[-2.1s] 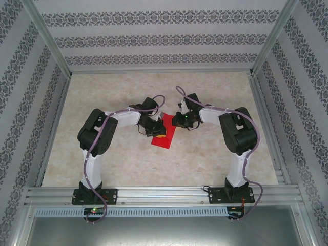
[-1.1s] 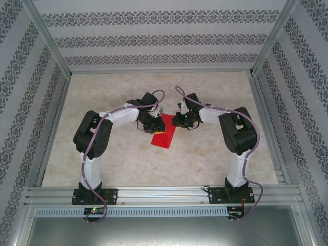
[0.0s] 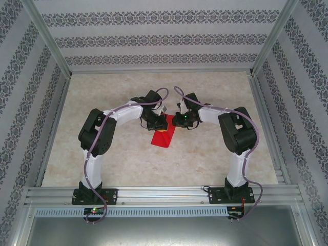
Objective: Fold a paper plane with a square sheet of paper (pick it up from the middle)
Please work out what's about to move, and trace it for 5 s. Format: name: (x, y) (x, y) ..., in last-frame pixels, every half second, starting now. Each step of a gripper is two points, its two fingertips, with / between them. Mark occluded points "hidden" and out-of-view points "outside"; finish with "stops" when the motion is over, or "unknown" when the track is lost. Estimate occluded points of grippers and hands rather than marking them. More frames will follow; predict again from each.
robot's right gripper: (173, 125)/(175, 125) (173, 125)/(175, 125) (173, 125)/(175, 125) (173, 125)/(174, 125) (173, 124)/(174, 125) (173, 125)/(174, 125) (178, 127)/(179, 127) (175, 126)/(176, 127) (173, 129)/(174, 130) (170, 130)/(172, 131) (169, 136)/(171, 137)

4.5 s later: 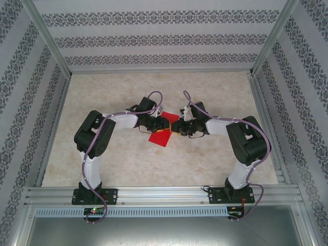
robot's left gripper: (165, 129)/(169, 128) (164, 130)/(169, 128) (164, 130)/(169, 128) (164, 129)/(169, 127) (163, 128)/(168, 125) (163, 126)/(166, 125) (160, 129)/(162, 129) stops
robot's right gripper: (170, 130)/(172, 131) (169, 135)/(171, 136) (167, 134)/(169, 135) (168, 136)/(169, 137) (167, 137)/(169, 138) (168, 137)/(170, 137) (168, 137)/(170, 137) (168, 135)/(171, 136) (162, 134)/(164, 134) (162, 137)/(164, 137) (163, 140)/(165, 140)

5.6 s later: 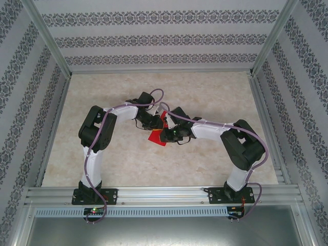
robot's left gripper: (160, 130)/(162, 129) (160, 130)/(163, 129) (161, 130)/(163, 129) (161, 130)/(163, 129) (161, 130)/(164, 129) (161, 130)/(164, 130) (162, 130)/(164, 129) (161, 129)/(164, 128) (157, 122)/(160, 122) (161, 122)/(163, 122) (163, 133)/(165, 132)
robot's right gripper: (161, 140)/(163, 140) (161, 141)/(163, 141) (162, 143)/(164, 143) (164, 145)/(165, 145) (164, 145)/(166, 146) (162, 141)/(164, 142) (165, 144)/(166, 144) stops

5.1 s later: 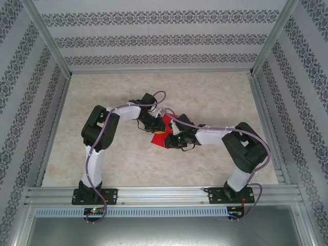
robot's left gripper: (163, 133)/(165, 132) (163, 133)/(165, 132) (163, 133)/(165, 132) (163, 133)/(165, 132) (163, 133)/(165, 132) (163, 132)/(165, 132) (159, 126)/(161, 126) (158, 125)/(161, 124) (153, 121)/(161, 120) (150, 126)/(159, 125) (148, 124)/(155, 120)
robot's right gripper: (165, 145)/(167, 145) (167, 134)/(169, 134) (170, 133)/(171, 133) (170, 130)/(172, 130) (163, 142)/(165, 142) (164, 144)/(166, 144) (165, 145)/(167, 145) (166, 147)/(170, 147) (170, 130)/(176, 131) (165, 136)/(169, 136) (163, 130)/(163, 130)

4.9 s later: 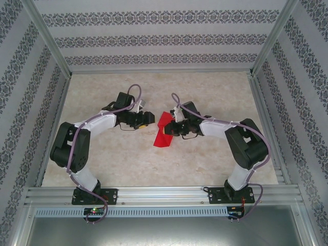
red folded paper: (166, 129) (161, 123) (159, 119) (162, 115) (164, 113) (163, 114) (163, 113) (163, 113) (167, 112) (175, 113) (182, 113)
robot's left gripper: (148, 125)/(156, 122) (152, 114)/(158, 110) (157, 114)/(161, 109) (160, 113)/(163, 110) (160, 114)/(162, 112) (160, 115)/(161, 115) (161, 114)/(161, 114) (161, 114)/(161, 114) (160, 115)/(161, 114) (159, 115)/(161, 114) (153, 118)/(158, 114)
robot's right gripper: (164, 132)/(164, 132) (161, 121)/(161, 121) (161, 117)/(161, 117) (163, 116)/(163, 116) (163, 115)/(163, 115) (165, 116)/(167, 118) (165, 123)/(169, 127) (162, 120)/(163, 123) (162, 121)/(163, 123) (164, 122)/(165, 123) (179, 124)/(179, 124)

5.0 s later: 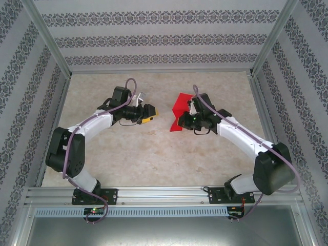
red folded paper: (182, 113) (178, 120) (173, 127) (172, 128) (172, 128) (171, 127) (172, 126) (168, 120) (194, 119) (185, 124) (180, 127)
robot's left gripper: (153, 118)/(158, 114) (141, 121)/(148, 117) (135, 126)/(142, 122) (135, 128)/(141, 124) (134, 129)/(141, 125) (134, 130)/(141, 125) (134, 130)/(141, 125) (134, 130)/(141, 125) (135, 130)/(141, 125) (134, 130)/(140, 126) (129, 131)/(136, 127)
robot's right gripper: (179, 124)/(179, 124) (189, 136)/(191, 136) (167, 140)/(173, 138) (159, 136)/(167, 133) (160, 135)/(171, 134) (157, 135)/(169, 135) (162, 133)/(167, 134) (165, 130)/(166, 130) (194, 131)/(194, 131) (185, 138)/(185, 137) (169, 144)/(174, 140)

